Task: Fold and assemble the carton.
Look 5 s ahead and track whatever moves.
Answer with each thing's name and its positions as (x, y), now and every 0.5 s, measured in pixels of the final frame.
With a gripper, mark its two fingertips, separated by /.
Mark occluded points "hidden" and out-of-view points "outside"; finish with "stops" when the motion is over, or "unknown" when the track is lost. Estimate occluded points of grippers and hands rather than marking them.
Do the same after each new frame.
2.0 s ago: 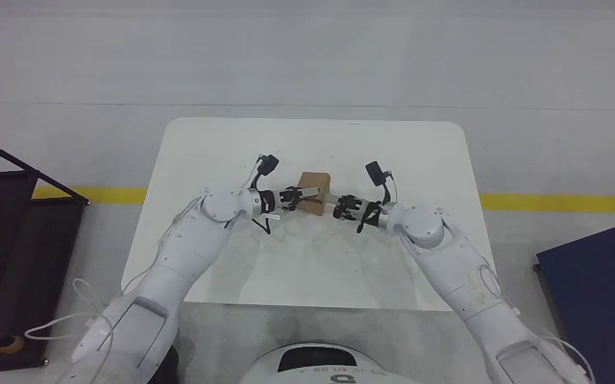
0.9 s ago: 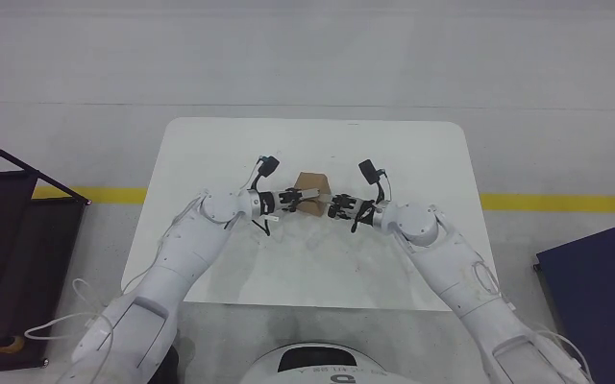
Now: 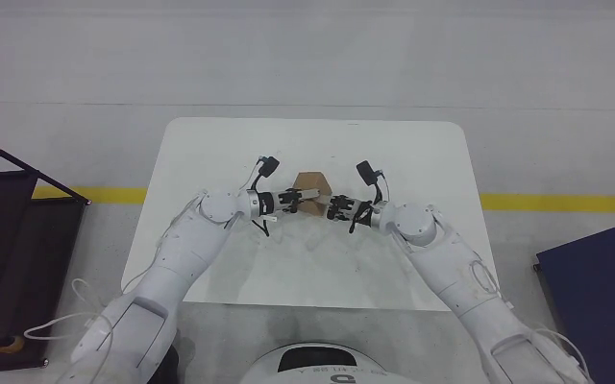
small brown cardboard carton: (311, 194) (308, 192) (307, 194) (314, 200) (324, 208) (327, 210) stops
robot's left gripper: (298, 202)/(319, 192) (290, 197)/(307, 186) (272, 176)/(284, 161) (299, 180)/(318, 166) (309, 202)/(314, 183) (314, 212)/(325, 202) (313, 215)/(325, 206) (313, 215)/(325, 206) (314, 215)/(327, 207) (314, 217)/(328, 209) (314, 220)/(332, 212)
robot's right gripper: (316, 196)/(330, 208) (324, 192)/(336, 205) (328, 190)/(340, 203) (340, 191)/(351, 205) (344, 193)/(354, 207) (351, 197)/(355, 212) (344, 203)/(349, 216) (338, 207)/(345, 219) stops

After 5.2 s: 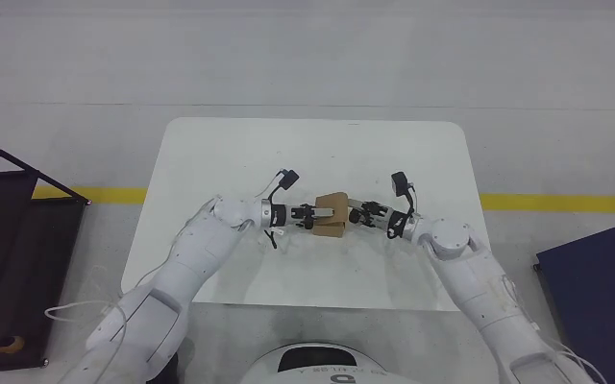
robot's right gripper: (347, 199)/(352, 212) (350, 200)/(353, 211) (347, 204)/(351, 215) (342, 207)/(347, 218) (339, 209)/(344, 220) (357, 197)/(359, 209) (347, 205)/(351, 216) (341, 208)/(346, 219) stops

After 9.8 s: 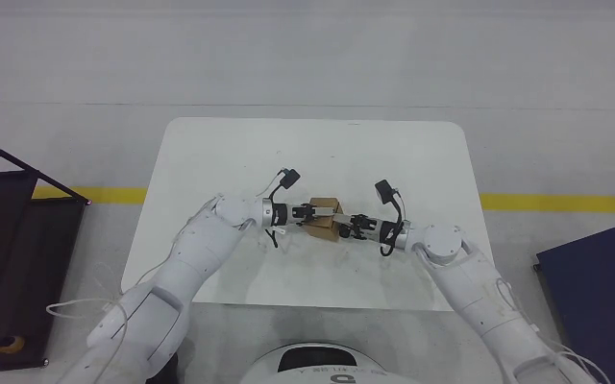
robot's left gripper: (315, 218)/(334, 212) (314, 220)/(336, 215) (314, 219)/(337, 215) (313, 217)/(335, 212) (303, 204)/(322, 199) (243, 185)/(253, 185) stops
robot's right gripper: (334, 215)/(342, 227) (335, 215)/(343, 227) (349, 205)/(355, 219) (345, 212)/(349, 219) (348, 202)/(356, 215) (334, 202)/(338, 203) (320, 222)/(321, 222) (321, 212)/(321, 212) (319, 215)/(319, 215) (319, 258)/(320, 258) (320, 244)/(320, 244)

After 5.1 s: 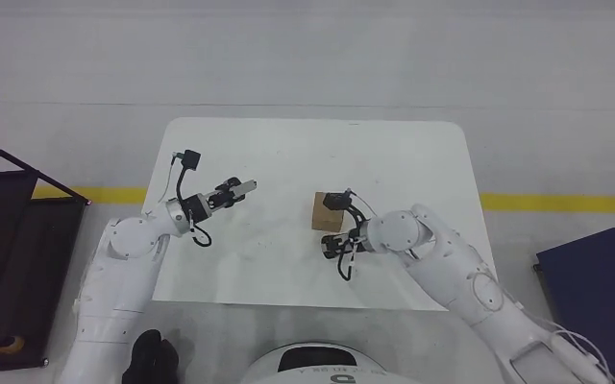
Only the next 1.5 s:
robot's left gripper: (244, 185)/(254, 185) (244, 185)/(254, 185) (254, 207)/(277, 209) (260, 230)/(287, 235)
robot's right gripper: (320, 248)/(321, 248) (323, 228)/(323, 228) (366, 195)/(366, 196) (334, 206)/(334, 206)

